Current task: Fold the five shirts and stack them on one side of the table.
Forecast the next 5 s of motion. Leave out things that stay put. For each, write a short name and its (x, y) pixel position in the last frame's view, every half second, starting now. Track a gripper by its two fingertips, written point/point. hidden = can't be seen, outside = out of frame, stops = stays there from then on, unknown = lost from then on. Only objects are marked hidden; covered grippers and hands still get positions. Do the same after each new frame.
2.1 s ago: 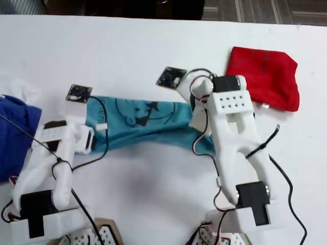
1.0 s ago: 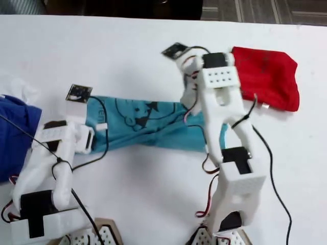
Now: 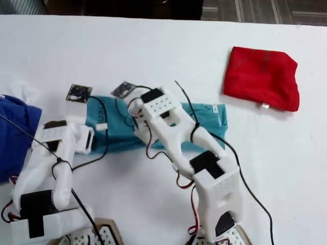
teal printed shirt: (147, 126) (147, 126) (147, 126) (147, 126) (147, 126) (147, 126) (147, 126) (149, 126) (161, 127) (169, 127) (173, 128)
left gripper: (82, 144)/(88, 145) (82, 144)/(88, 145) (80, 142)/(91, 143) (72, 132)/(88, 132) (67, 128)/(86, 128) (72, 131)/(84, 131) (88, 124)/(94, 125) (107, 112)/(114, 114) (148, 112)/(155, 115) (186, 116)/(191, 119) (197, 117)/(202, 121)
right gripper: (144, 141)/(149, 138) (143, 140)/(148, 137) (161, 126)/(167, 124) (203, 122)/(209, 120) (225, 128)/(231, 127) (246, 157)/(251, 157) (257, 180)/(263, 181) (254, 188)/(260, 190) (253, 191)/(259, 193) stops

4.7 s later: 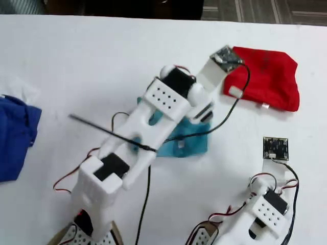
left gripper: (201, 117)/(206, 121) (194, 117)/(199, 121) (190, 118)/(196, 122) (192, 116)/(197, 119) (193, 107)/(199, 110) (192, 109)/(199, 112) (183, 111)/(197, 118) (144, 111)/(161, 118) (89, 134)/(109, 138) (80, 158)/(98, 161) (83, 166)/(98, 168)
right gripper: (253, 191)/(259, 193) (253, 191)/(259, 193) (253, 191)/(259, 193) (253, 191)/(259, 193) (253, 191)/(259, 193) (253, 191)/(259, 192) (253, 191)/(259, 192) (253, 191)/(259, 192) (251, 188)/(257, 189) (235, 168)/(243, 168) (205, 134)/(219, 132)

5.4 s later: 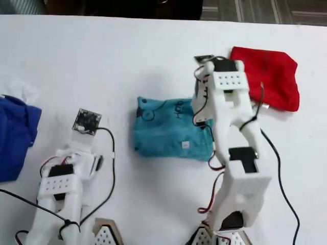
teal printed shirt: (175, 128) (175, 128) (175, 128) (195, 95) (235, 76) (258, 71) (267, 73) (269, 73) stops
right gripper: (199, 126)/(218, 126) (193, 139)/(212, 137) (194, 140)/(203, 139) (213, 100)/(219, 100) (252, 84)/(258, 84) (276, 81)/(282, 81) (289, 82)/(295, 82) (281, 78)/(289, 78) (267, 74)/(278, 75) (256, 82)/(268, 81) (278, 75)/(284, 76)

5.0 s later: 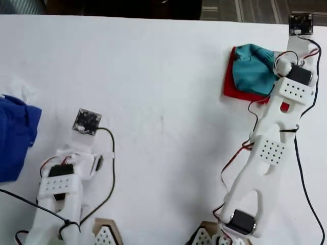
right gripper: (278, 75)/(284, 76) (270, 79)/(279, 79) (284, 74)/(290, 75) (294, 67)/(302, 69) (296, 64)/(307, 66) (292, 62)/(301, 64) (289, 61)/(296, 62) (288, 63)/(295, 65) (289, 71)/(298, 72) (290, 65)/(302, 68) (243, 79)/(255, 80)

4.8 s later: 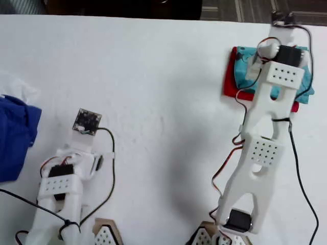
teal printed shirt: (274, 73) (274, 73) (274, 73) (274, 73) (274, 73) (274, 73) (274, 73) (274, 73) (275, 73) (273, 74) (264, 72)
right gripper: (250, 78)/(263, 79) (231, 82)/(244, 82) (237, 90)/(247, 90) (238, 82)/(249, 82) (239, 73)/(250, 73) (232, 77)/(245, 77) (226, 81)/(240, 80) (231, 85)/(244, 85) (235, 90)/(244, 89) (239, 88)/(245, 88) (230, 83)/(237, 83)

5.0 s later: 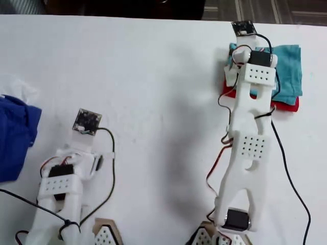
dark blue shirt: (12, 136) (12, 136) (12, 136) (12, 136) (12, 136) (12, 136) (12, 136) (12, 134) (69, 103) (100, 95) (92, 121)
left gripper: (83, 166)/(98, 168) (83, 166)/(98, 168) (83, 166)/(98, 168) (83, 166)/(98, 168) (72, 163)/(87, 164) (16, 153)/(34, 149) (0, 148)/(13, 139) outside outside (76, 102)/(84, 105) (64, 121)/(71, 123)
right gripper: (230, 83)/(237, 83) (231, 79)/(244, 79) (256, 57)/(270, 57) (239, 107)/(252, 106) (212, 159)/(222, 156) (202, 161)/(209, 157) stops

